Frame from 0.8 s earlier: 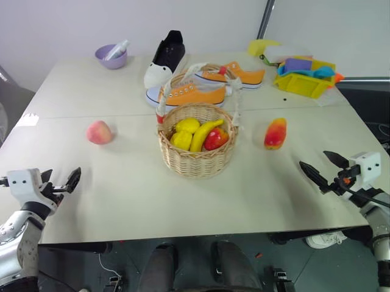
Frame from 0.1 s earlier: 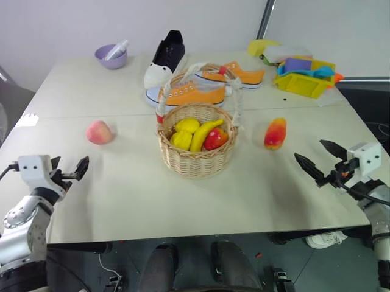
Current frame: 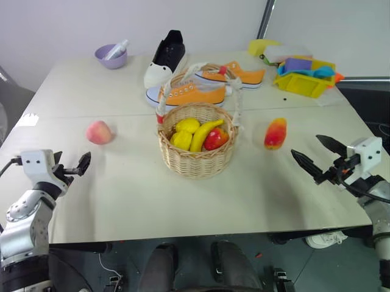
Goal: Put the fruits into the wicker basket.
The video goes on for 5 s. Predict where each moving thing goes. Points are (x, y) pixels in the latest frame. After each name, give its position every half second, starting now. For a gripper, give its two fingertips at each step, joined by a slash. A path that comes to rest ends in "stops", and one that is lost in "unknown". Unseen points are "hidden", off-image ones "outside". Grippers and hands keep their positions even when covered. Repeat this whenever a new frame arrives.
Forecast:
pink peach: (99, 133) (99, 133) (99, 133) (126, 130) (175, 129) (208, 145) (213, 150) stops
red and yellow mango: (275, 134) (275, 134) (275, 134) (275, 134) (275, 134) (275, 134) (277, 134) (291, 128) (223, 118) (196, 118) (196, 123)
left gripper: (62, 151)/(90, 151) (74, 125)/(101, 130) (82, 125)/(105, 128) (118, 118)/(134, 127) (172, 112)/(188, 130) (194, 114)/(210, 140) (192, 130)/(204, 160) (166, 127)/(179, 153) (154, 124)/(166, 149) (152, 123)/(165, 148) (158, 125)/(172, 149)
right gripper: (291, 150)/(316, 135) (253, 156)/(270, 123) (245, 161)/(261, 128) (242, 159)/(258, 127) (250, 148)/(269, 122) (268, 136)/(294, 127) (263, 134)/(284, 126) (283, 138)/(302, 128) (219, 131)/(237, 118) (207, 123)/(223, 111) (228, 114)/(244, 105)

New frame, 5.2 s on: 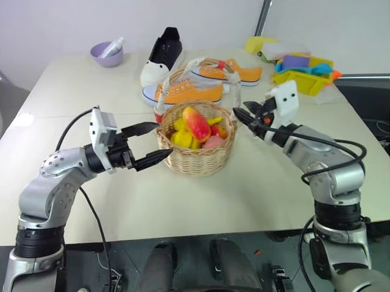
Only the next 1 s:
pink peach: (214, 145) (259, 135) (304, 125)
red and yellow mango: (197, 123) (248, 114) (299, 105)
wicker basket: (197, 130) (246, 119) (295, 108)
yellow banana: (202, 131) (250, 121) (298, 111)
red apple: (216, 134) (261, 127) (307, 119)
yellow lemon: (185, 125) (233, 113) (281, 101)
lumpy yellow fruit: (182, 139) (230, 124) (277, 109)
right gripper: (233, 108)/(243, 102) (286, 102)/(296, 97) (340, 96)/(348, 92)

